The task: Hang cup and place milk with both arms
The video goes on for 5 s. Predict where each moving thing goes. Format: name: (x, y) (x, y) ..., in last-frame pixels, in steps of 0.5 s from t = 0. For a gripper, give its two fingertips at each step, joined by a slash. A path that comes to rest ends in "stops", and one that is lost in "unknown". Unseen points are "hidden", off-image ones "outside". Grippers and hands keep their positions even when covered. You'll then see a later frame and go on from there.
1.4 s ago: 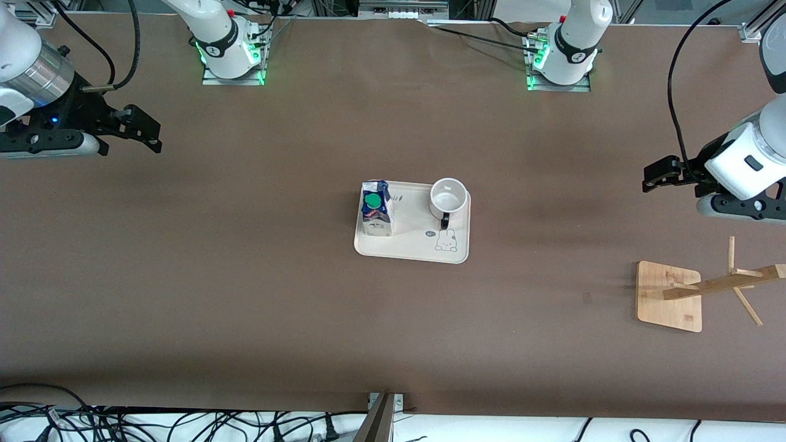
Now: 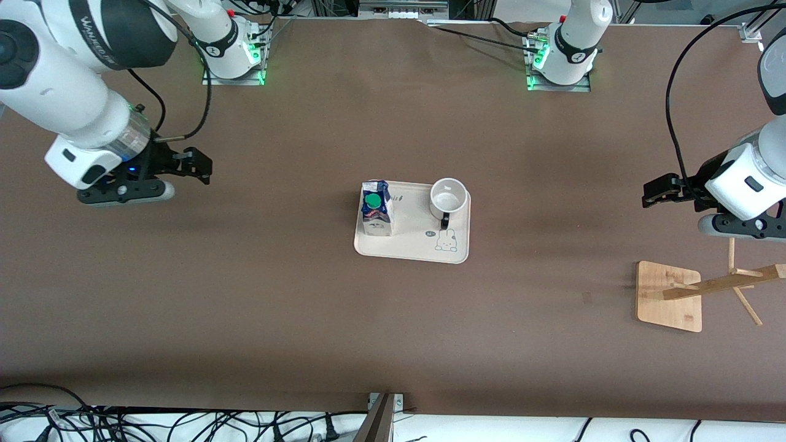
blue and white milk carton: (376, 207) (376, 207) (376, 207) (376, 207) (376, 207) (369, 211) (312, 224) (243, 238) (217, 241) stops
robot's left gripper: (645, 203)/(693, 207) (642, 203)/(689, 207) (641, 203)/(689, 207) (641, 203)/(689, 207) (641, 203)/(689, 207) (640, 203)/(687, 207) (614, 195)/(660, 202) (550, 182)/(593, 191) (513, 171)/(554, 184) (444, 196)/(483, 203) (414, 209)/(448, 214)
robot's right gripper: (158, 184)/(204, 180) (241, 177)/(283, 169) (330, 184)/(368, 182) (355, 195)/(392, 195) (365, 200)/(390, 201) (365, 203)/(381, 204) (291, 229)/(308, 227) (205, 244)/(221, 240) (200, 238)/(215, 236) (189, 241)/(220, 236) (168, 237)/(205, 230)

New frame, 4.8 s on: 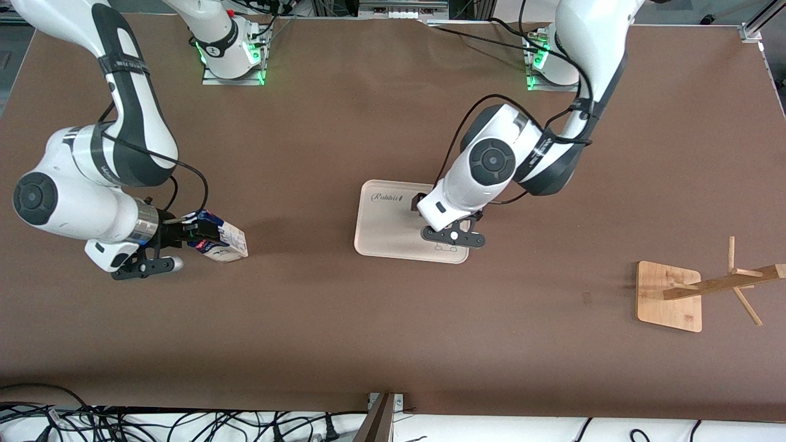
white cup with black handle: hidden (448, 199) (448, 199) (448, 199) (453, 201) (518, 224) (625, 255) (694, 261) (709, 255) (718, 255) (718, 262)
robot's left gripper: (420, 213)/(456, 219) (412, 204)/(445, 205) (411, 197)/(442, 197) (424, 198)/(433, 198) (424, 201)/(426, 201) (480, 212)/(482, 211) (619, 250)/(623, 249) (686, 253)/(689, 253) (705, 247)/(708, 247) (707, 243)/(722, 243) (684, 232)/(731, 234)
robot's right gripper: (180, 242)/(216, 236) (138, 226)/(181, 217) (103, 173)/(152, 167) (103, 177)/(152, 172) (100, 182)/(150, 177) stops

